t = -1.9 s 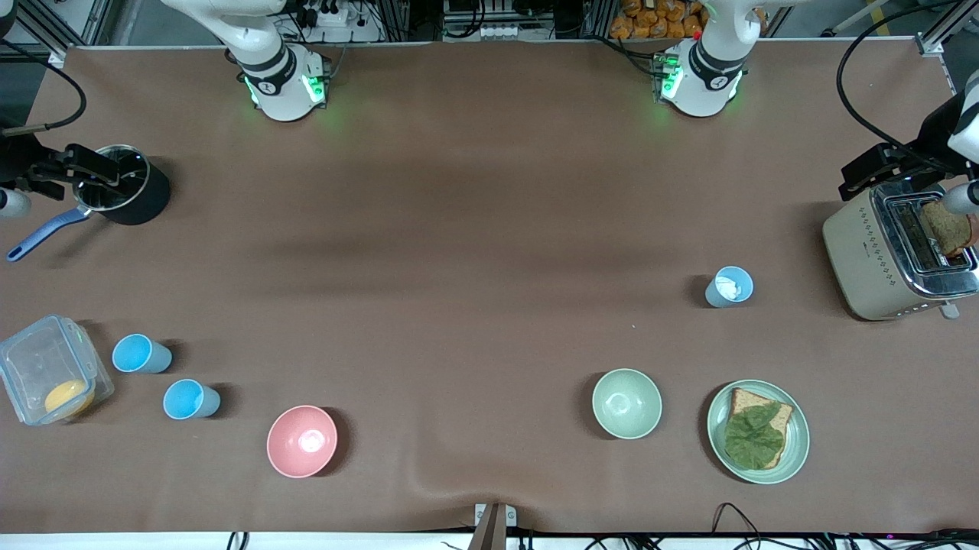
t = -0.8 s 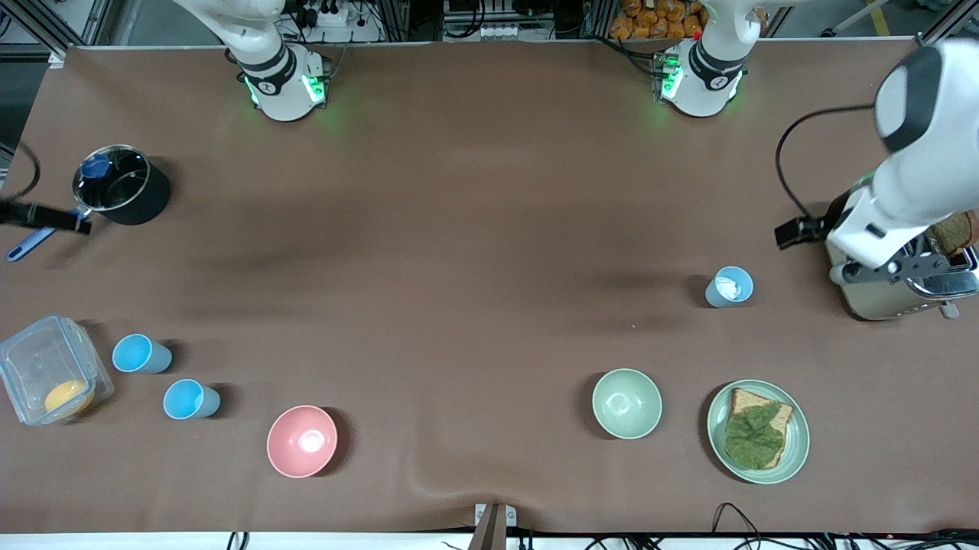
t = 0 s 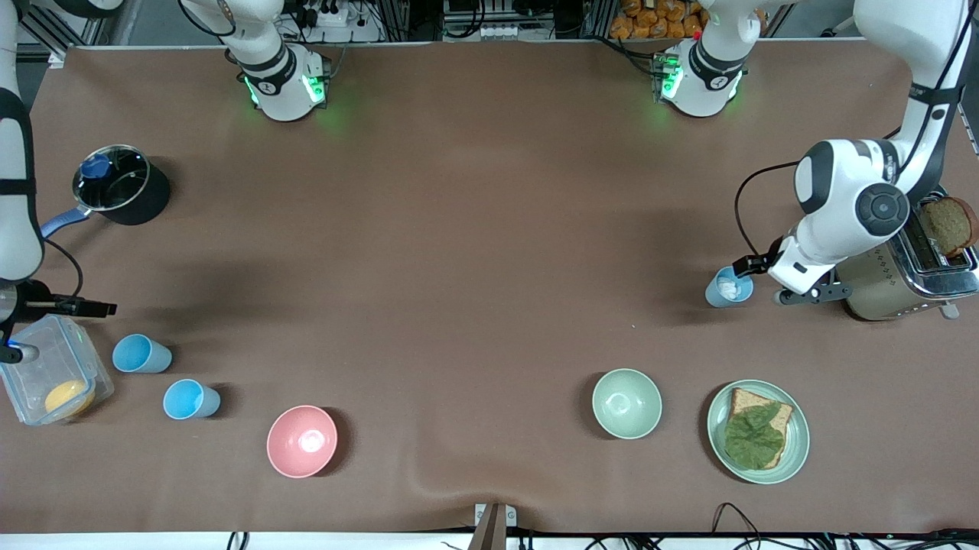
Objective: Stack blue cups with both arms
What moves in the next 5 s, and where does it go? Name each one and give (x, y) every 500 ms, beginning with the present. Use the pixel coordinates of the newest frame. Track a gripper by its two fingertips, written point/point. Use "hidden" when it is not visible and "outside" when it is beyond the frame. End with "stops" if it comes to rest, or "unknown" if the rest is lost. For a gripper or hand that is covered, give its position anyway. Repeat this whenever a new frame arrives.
pale blue cup with white contents: (730, 287) (727, 283) (657, 286) (500, 256) (461, 246) stops
blue plastic cup: (141, 354) (141, 354) (141, 354) (139, 356) (138, 360) (144, 370) (145, 373) (145, 373) (148, 372) (154, 352) (189, 318)
robot's left gripper: (739, 275)/(779, 270) (740, 281)/(756, 278) (677, 285)/(678, 285) (516, 251)/(517, 250) (471, 243)/(481, 241) (470, 240)/(511, 226) (644, 246)/(701, 227) (798, 264)/(863, 253) (819, 240)/(883, 228) stops
robot's right gripper: (71, 300)/(112, 308) (92, 318)/(132, 324) (98, 332)/(138, 335) (102, 336)/(139, 339) (119, 340)/(134, 341) (126, 351)/(142, 352) (110, 365)/(126, 365) (109, 376)/(126, 375) (119, 375)/(130, 374) (132, 357)/(133, 356) (156, 316)/(157, 316)

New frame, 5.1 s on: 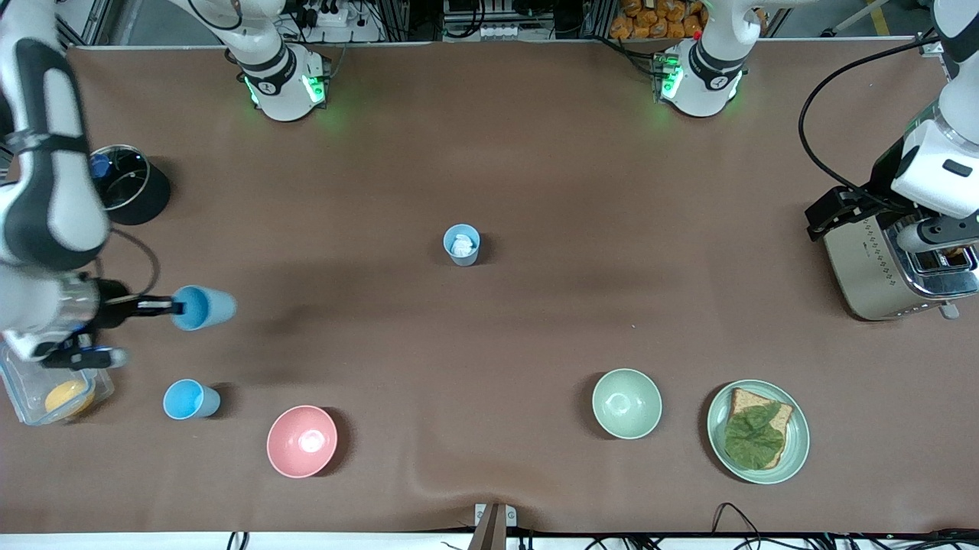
blue plastic cup: (202, 307) (317, 285) (418, 266) (457, 243) (456, 239) stops
robot's left gripper: (813, 237)/(876, 225) (813, 233)/(877, 222) (811, 233)/(874, 222) (810, 231)/(874, 220) (810, 232)/(873, 220) (809, 232)/(872, 220) (809, 231)/(872, 220) (812, 230)/(875, 219) (814, 229)/(877, 218) (817, 226)/(881, 217) (822, 219)/(889, 211)
robot's right gripper: (182, 308)/(183, 308) (296, 280)/(297, 280) (411, 255)/(412, 256) (441, 237)/(442, 237) (440, 225)/(441, 226) (437, 222)/(439, 223) (393, 217)/(420, 239) (269, 243)/(314, 259) (186, 232)/(235, 235) (107, 226)/(165, 220) (55, 206)/(119, 201)

